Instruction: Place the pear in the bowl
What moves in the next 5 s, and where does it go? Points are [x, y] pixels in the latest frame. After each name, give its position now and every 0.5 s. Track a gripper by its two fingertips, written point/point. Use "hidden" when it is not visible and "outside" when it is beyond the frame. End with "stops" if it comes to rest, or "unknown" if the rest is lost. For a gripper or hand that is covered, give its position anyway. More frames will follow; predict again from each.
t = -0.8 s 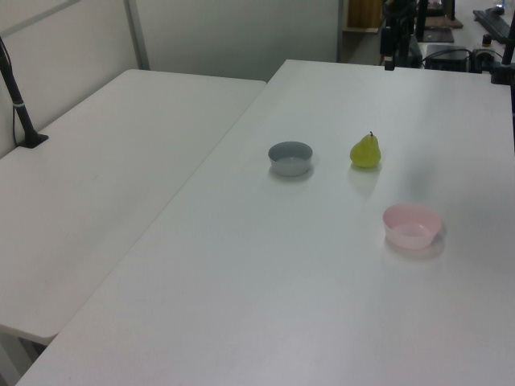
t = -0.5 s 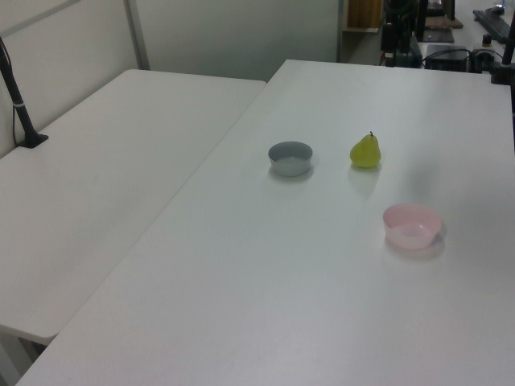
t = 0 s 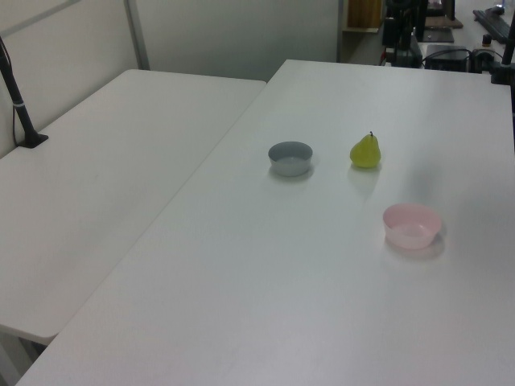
green pear: [365, 152] [365, 152] [365, 152] [365, 152] [365, 152] [365, 152] [366, 138] [374, 97] [379, 98] [391, 126] [417, 167]
gripper: [404, 50]/[391, 63] [384, 75]/[371, 91] [368, 113]/[358, 131] [369, 128]/[361, 147] [372, 135]/[365, 154] [367, 147]/[360, 167] [366, 146]/[360, 161] [378, 95]/[371, 108] [375, 97]/[371, 112] [384, 125]/[387, 142] [416, 175]/[426, 196]

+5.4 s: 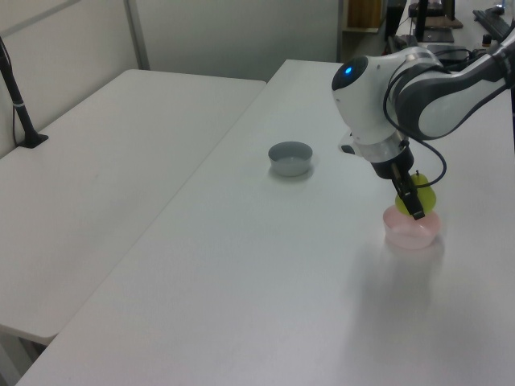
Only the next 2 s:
green pear: [415, 195] [414, 208] [421, 218] [414, 218] [414, 218]
gripper: [410, 195]/[420, 217] [408, 208]/[418, 230] [404, 204]/[417, 232] [400, 192]/[412, 220] [396, 121]/[399, 145]

